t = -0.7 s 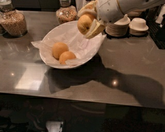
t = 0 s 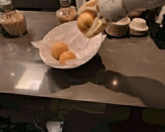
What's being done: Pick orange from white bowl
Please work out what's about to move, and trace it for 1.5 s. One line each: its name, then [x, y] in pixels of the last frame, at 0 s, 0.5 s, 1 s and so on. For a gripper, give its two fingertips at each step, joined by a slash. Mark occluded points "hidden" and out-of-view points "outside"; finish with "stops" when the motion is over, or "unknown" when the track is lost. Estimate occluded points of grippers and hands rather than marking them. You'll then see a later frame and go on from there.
orange: [88, 23] [89, 21] [86, 28] [83, 34]
robot gripper: [78, 13]/[84, 36] [76, 8]/[85, 37] [71, 12]/[82, 47] [67, 18]/[79, 54]

